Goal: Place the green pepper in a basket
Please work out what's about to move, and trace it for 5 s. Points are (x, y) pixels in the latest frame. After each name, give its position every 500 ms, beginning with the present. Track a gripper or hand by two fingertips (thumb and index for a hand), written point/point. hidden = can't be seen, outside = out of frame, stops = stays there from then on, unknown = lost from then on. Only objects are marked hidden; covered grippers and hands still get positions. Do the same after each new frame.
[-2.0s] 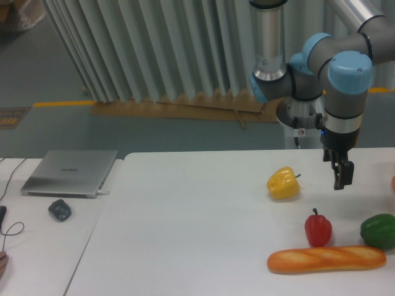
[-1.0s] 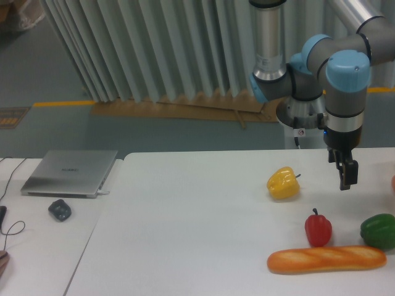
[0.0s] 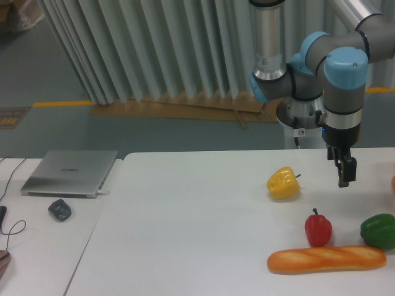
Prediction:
green bell pepper: (380, 232) (380, 232) (380, 232) (380, 232) (380, 232) (380, 232) (385, 231) (388, 231) stops
yellow bell pepper: (283, 184) (283, 184) (283, 184) (283, 184) (283, 184) (283, 184) (283, 184) (283, 184) (283, 184) (283, 184) (293, 178)
brown egg: (394, 184) (394, 184) (394, 184) (394, 184) (394, 184) hidden hidden (394, 184) (380, 190) (337, 209) (333, 214)
human hand: outside outside outside outside outside (386, 223)/(364, 228) outside outside (380, 193)/(370, 188) (343, 212)/(328, 210) (308, 178)/(286, 179)

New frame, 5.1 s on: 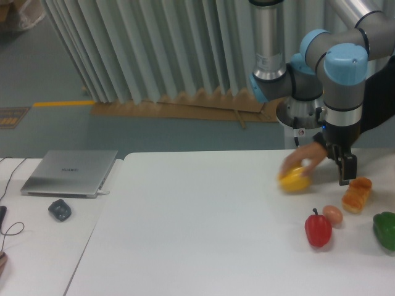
green bell pepper: (388, 231) (388, 231) (379, 232) (370, 233) (369, 236) (370, 240) (371, 244) stops
yellow bell pepper: (294, 178) (389, 195) stops
small golden bread roll: (357, 195) (357, 195) (341, 195) (326, 194) (322, 194) stops
brown egg: (333, 215) (333, 216) (335, 216) (336, 215) (340, 215) (344, 215) (348, 215) stops
human hand: (304, 174)/(281, 175) (394, 185)/(375, 198) (390, 205)/(364, 215) (387, 224)/(353, 232) outside outside outside outside outside outside outside
gripper: (343, 183)/(331, 159) (343, 182)/(332, 159) (343, 183)/(331, 159) (343, 183)/(331, 159) (343, 183)/(331, 160) (343, 183)/(331, 160) (343, 183)/(331, 160) (354, 186)/(333, 165) (377, 204)/(347, 187) outside/(366, 205) outside/(369, 221)

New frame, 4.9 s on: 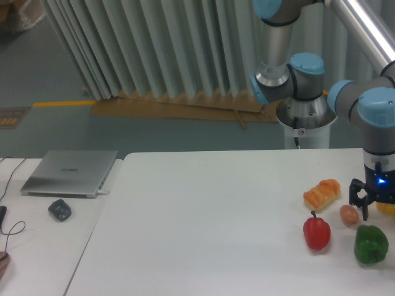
green bell pepper: (371, 245) (371, 245) (371, 245) (371, 245) (371, 245) (372, 245) (373, 245) (375, 245) (375, 242) (375, 233) (382, 216)
gripper: outside/(368, 219) outside/(361, 227) outside/(363, 229) outside/(367, 235) (394, 238)/(354, 239) (394, 245)/(354, 244) outside/(359, 244) (393, 249)/(362, 246) (388, 247)/(366, 245) (390, 238)/(367, 236) (391, 221)/(371, 218)

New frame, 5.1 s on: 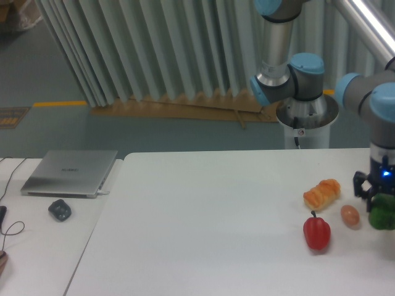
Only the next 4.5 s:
gripper: outside/(375, 213) outside outside outside outside outside outside outside outside outside

